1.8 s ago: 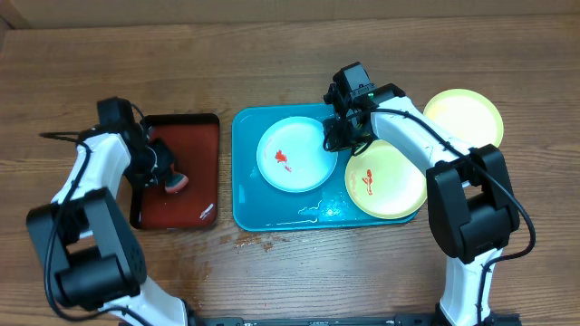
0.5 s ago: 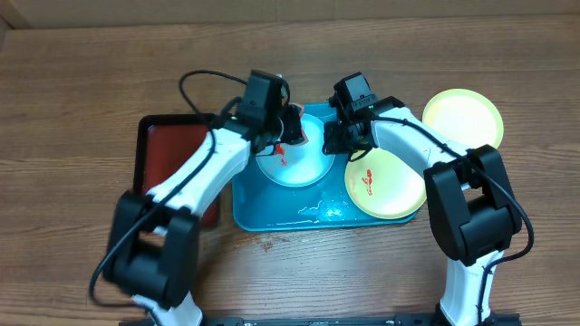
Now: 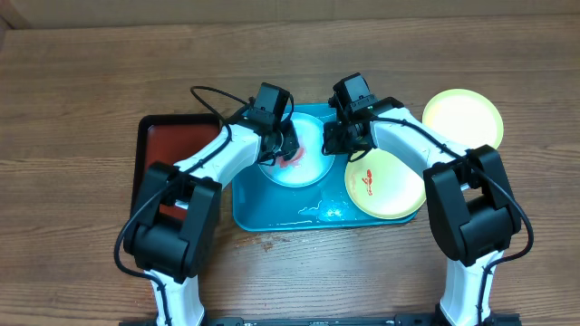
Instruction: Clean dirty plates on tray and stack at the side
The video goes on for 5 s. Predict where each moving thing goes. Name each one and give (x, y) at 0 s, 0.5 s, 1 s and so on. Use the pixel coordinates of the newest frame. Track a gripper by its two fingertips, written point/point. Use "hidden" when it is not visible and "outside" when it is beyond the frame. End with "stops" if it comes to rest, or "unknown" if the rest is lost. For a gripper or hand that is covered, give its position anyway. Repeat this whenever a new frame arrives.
pink and green sponge: (289, 154) (291, 157) (286, 161) (284, 150) (287, 147) (279, 146) (249, 134) (209, 144) (193, 149) (178, 155) (171, 157)
light blue plate: (295, 150) (295, 150) (296, 151) (296, 151) (295, 150) (296, 151) (301, 146) (312, 126) (310, 121) (308, 116) (346, 115)
robot's left gripper: (283, 144)/(283, 144) (280, 132)/(280, 131) (295, 155)/(296, 155) (271, 131)/(271, 131) (296, 140)/(297, 140) (273, 144)/(273, 144) (246, 115)/(246, 115) (194, 139)/(194, 138) (163, 150)/(163, 150) stops
robot's right gripper: (334, 148)/(334, 148) (334, 148)/(334, 148) (334, 148)/(334, 148) (334, 148)/(334, 148) (334, 148)/(334, 148) (334, 148)/(334, 148) (339, 146)/(339, 146) (343, 94)/(343, 94) (315, 79)/(315, 79) (321, 112)/(321, 112) (434, 80)/(434, 80)

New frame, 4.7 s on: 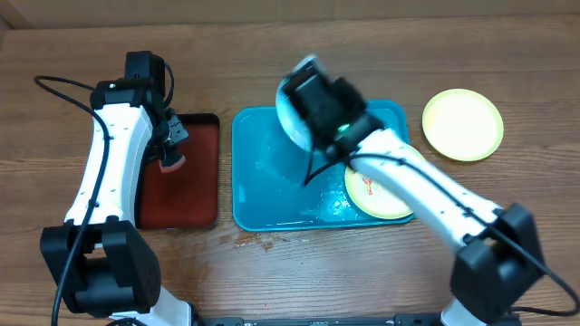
light blue plate: (307, 114) (371, 115) (435, 116) (471, 118) (470, 118) (470, 118) (468, 120) (460, 127) stops
yellow plate: (387, 178) (387, 178) (387, 178) (387, 178) (387, 178) (387, 178) (387, 178) (387, 178) (387, 178) (386, 176) (382, 164)
robot's right gripper: (341, 94)/(342, 94) (492, 97)/(492, 97) (517, 124)/(519, 125) (487, 128)/(493, 133) (478, 118)/(478, 118) (444, 129)/(444, 129) (439, 139)/(439, 139) (431, 147)/(431, 147) (433, 154)/(446, 160) (419, 178)/(434, 186) (416, 186)/(417, 186)

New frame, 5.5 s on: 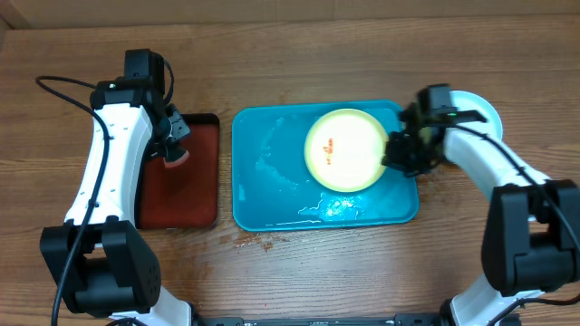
pink and green sponge: (175, 154) (186, 158) (190, 166) (184, 157) (185, 160) (187, 162) (184, 159) (182, 156) (171, 141) (181, 139) (243, 136)
yellow plate: (346, 150) (322, 159) stops
robot's left gripper: (167, 146)/(167, 146) (180, 152)/(180, 152) (185, 163)/(185, 162) (180, 158)/(180, 158) (176, 148)/(177, 148) (182, 154)/(182, 154) (182, 154)/(182, 154) (178, 153)/(178, 153) (171, 140)/(171, 140) (178, 135)/(178, 135) (237, 132)/(238, 132)
robot's right gripper: (383, 164)/(383, 164) (361, 162)/(361, 162) (361, 161)/(361, 161) (360, 158)/(360, 158) (360, 158)/(360, 158) (360, 158)/(360, 158) (360, 158)/(360, 158) (360, 156)/(360, 156) stops

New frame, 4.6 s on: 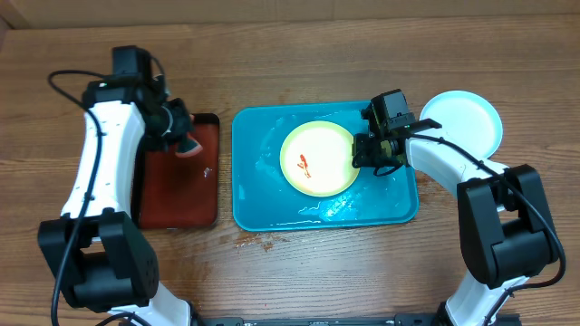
pink and green sponge: (187, 139) (257, 135) (301, 140) (303, 155) (310, 158) (313, 171) (313, 160) (309, 157) (292, 149) (256, 134) (199, 150)
robot's left gripper: (185, 135)/(185, 135) (254, 129)/(254, 129) (313, 135)/(314, 135) (288, 143)/(289, 143) (316, 151)/(316, 151) (309, 164)/(310, 164) (301, 147)/(302, 146) (315, 152)/(316, 151) (282, 145)/(282, 145) (248, 126)/(248, 126) (181, 149)/(181, 149)

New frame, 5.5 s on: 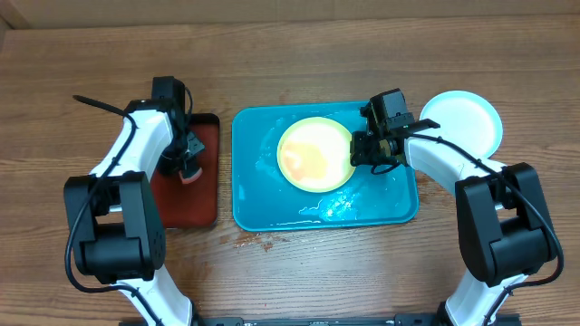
yellow plate: (316, 154) (315, 154) (297, 142) (307, 121) (356, 109) (411, 98) (449, 99) (462, 118) (461, 125) stops
robot's left gripper: (180, 166)/(184, 163) (164, 157)/(182, 145) (154, 157)/(190, 133) stops
robot's right gripper: (355, 156)/(355, 156) (358, 146)/(358, 146) (326, 116)/(326, 116) (321, 100)/(321, 100) (319, 122)/(319, 122) (416, 95)/(416, 95) (507, 128)/(507, 128) (501, 140)/(501, 140) (484, 136)/(518, 160) (497, 126)/(535, 152) (441, 162)/(480, 182)

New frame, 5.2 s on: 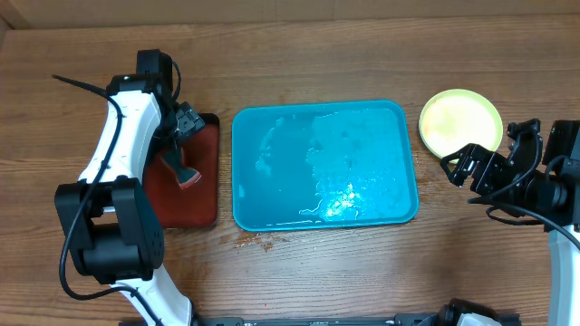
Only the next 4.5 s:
robot's right gripper: (440, 162)/(479, 182) (430, 162)/(470, 177) (407, 193)/(452, 186) (404, 198)/(447, 187) (403, 197)/(446, 185) (408, 189)/(452, 181) (415, 185)/(458, 182) (422, 182)/(466, 182) stops

